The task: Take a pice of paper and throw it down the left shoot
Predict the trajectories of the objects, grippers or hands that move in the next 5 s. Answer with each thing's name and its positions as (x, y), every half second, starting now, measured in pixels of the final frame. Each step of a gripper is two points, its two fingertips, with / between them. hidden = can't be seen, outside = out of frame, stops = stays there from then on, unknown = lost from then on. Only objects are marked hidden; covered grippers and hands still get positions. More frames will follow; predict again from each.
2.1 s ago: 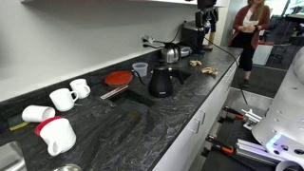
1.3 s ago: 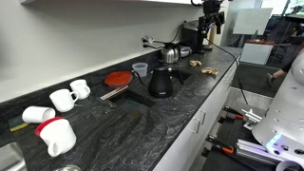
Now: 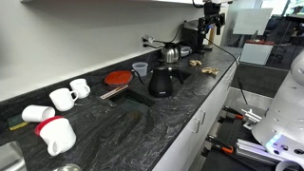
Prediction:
gripper: (217, 35)/(205, 39) (221, 41)/(208, 43) (221, 41)/(207, 43) (220, 43)/(207, 45) (222, 49)/(209, 51) (227, 52)/(215, 55) (227, 52)/(215, 54) (222, 57)/(211, 60) (221, 63)/(210, 67) (221, 65)/(211, 69) (221, 67)/(212, 71)

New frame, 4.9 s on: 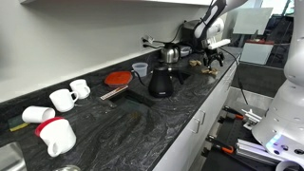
crumpled brown paper: (209, 71) (209, 71) (209, 71) (208, 69) (207, 60) (205, 46) (195, 45) (191, 43) (181, 42) (171, 45) (163, 50)
gripper: (221, 67)/(211, 71) (220, 69)/(214, 71) (218, 70)/(217, 70) (217, 68)/(217, 68) (215, 55)/(215, 55) (215, 42)/(214, 42) (204, 43)/(204, 43) (199, 41)/(199, 41) (196, 41)/(196, 41) (176, 42)/(176, 42) (169, 48)/(169, 48)

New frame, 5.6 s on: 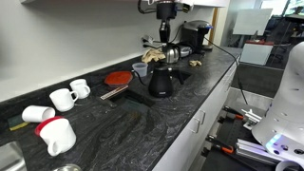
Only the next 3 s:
crumpled brown paper: (153, 56) (147, 69) (140, 83) (136, 94) (136, 98) hidden hidden
gripper: (165, 52)/(165, 52) (152, 68)/(152, 68) (145, 81)/(145, 81) (145, 86)/(145, 86) (145, 91)/(145, 91) (143, 87)/(144, 93) (140, 84)/(139, 92)

